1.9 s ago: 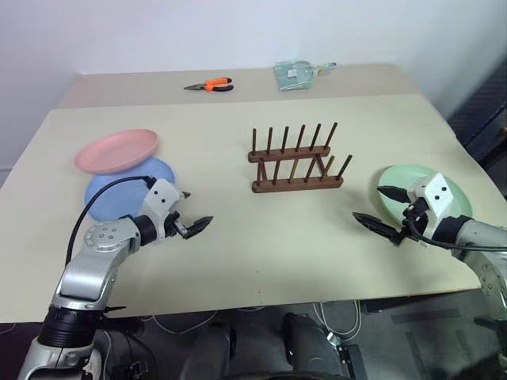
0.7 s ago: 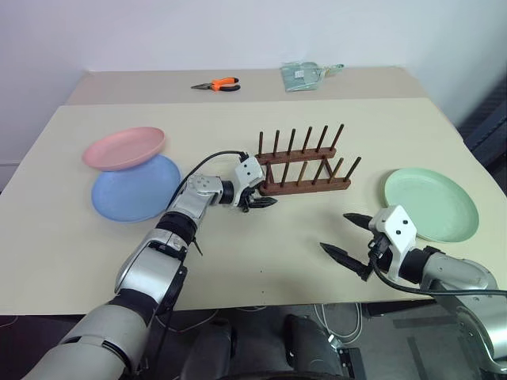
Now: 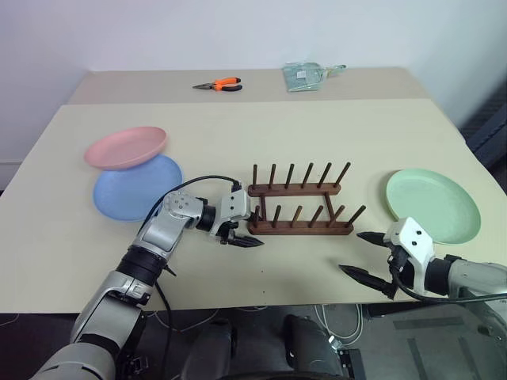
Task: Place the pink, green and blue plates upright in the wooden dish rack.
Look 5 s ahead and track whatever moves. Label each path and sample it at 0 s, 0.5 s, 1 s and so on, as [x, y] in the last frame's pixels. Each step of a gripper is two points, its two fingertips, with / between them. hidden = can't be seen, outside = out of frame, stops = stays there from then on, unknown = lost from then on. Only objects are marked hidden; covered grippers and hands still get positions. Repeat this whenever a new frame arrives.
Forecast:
wooden dish rack: [301, 203] [301, 203] [295, 180] [289, 171] [291, 170] stops
pink plate: [126, 148] [126, 148] [123, 149] [115, 152] [117, 150] [121, 147] [146, 112] [263, 82] [297, 88] [348, 82] [350, 114]
green plate: [433, 206] [433, 206] [430, 205] [423, 200] [426, 202] stops
left gripper: [265, 243]/[261, 218] [252, 254]/[250, 247] [264, 220]/[262, 217] [253, 209]/[250, 206] [206, 194]/[198, 186] [140, 169]/[135, 165] [134, 137]/[131, 134] [227, 109]/[225, 106] [242, 86]/[239, 82] [241, 156]/[225, 144] [263, 205]/[248, 185]
right gripper: [338, 265]/[356, 234] [335, 251]/[339, 244] [334, 211]/[337, 208] [313, 221]/[330, 199] [300, 232]/[318, 203] [295, 230]/[313, 200] [298, 217]/[318, 184] [288, 170]/[298, 128] [295, 145]/[295, 131] [344, 107]/[346, 103] [349, 116]/[352, 113]

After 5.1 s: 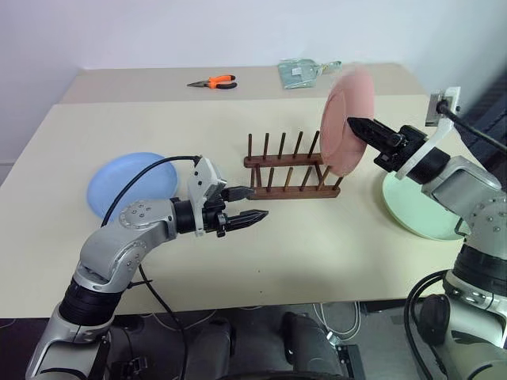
pink plate: [347, 122] [344, 129] [341, 136] [337, 142] [337, 142] [337, 142] [339, 142] [344, 144] [345, 144] [338, 142] [339, 142]
green plate: [429, 203] [435, 185] [440, 166] [448, 85] [386, 105] [325, 124] [302, 143] [305, 145] [306, 145] [298, 142] [299, 143]
blue plate: [132, 187] [132, 188] [131, 189] [129, 190] [129, 190] [129, 190] [131, 189] [135, 186] [149, 169] [230, 93] [234, 94]
left gripper: [269, 212]/[254, 191] [271, 218]/[258, 196] [274, 224]/[262, 202] [276, 228]/[265, 205] [270, 225]/[257, 203] [263, 222]/[250, 201] [218, 206]/[201, 189] [110, 169]/[100, 177] [133, 182]/[127, 185] [182, 85]/[179, 82] [185, 77]/[179, 74]
right gripper: [348, 120]/[350, 118] [372, 136]/[374, 132] [395, 151]/[398, 147] [413, 113]/[417, 109] [364, 106]/[367, 103] [314, 99]/[318, 97] [287, 107]/[310, 92] [250, 139]/[278, 92] [253, 146]/[280, 100] [225, 173]/[231, 126] [228, 149]/[227, 142]

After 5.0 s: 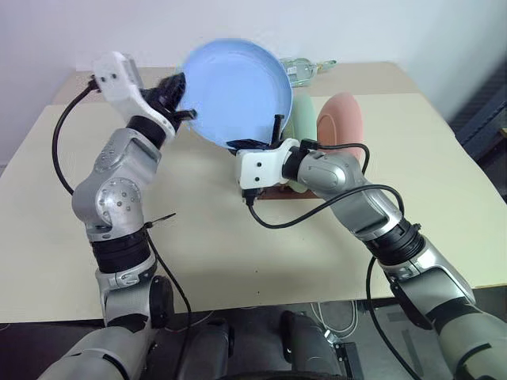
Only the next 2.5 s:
blue plate: [234, 94] [238, 33] [255, 96] [255, 121] [254, 142] [257, 143]
left gripper: [185, 77]/[179, 74] [158, 142]/[135, 138] [204, 169]/[185, 161] [211, 183]/[194, 173] [216, 192]/[201, 181] [205, 199]/[190, 189]
right gripper: [228, 149]/[227, 142] [223, 36]/[234, 32] [250, 75]/[253, 73] [249, 93]/[252, 90] [261, 46]/[295, 25] [383, 197]/[406, 180]

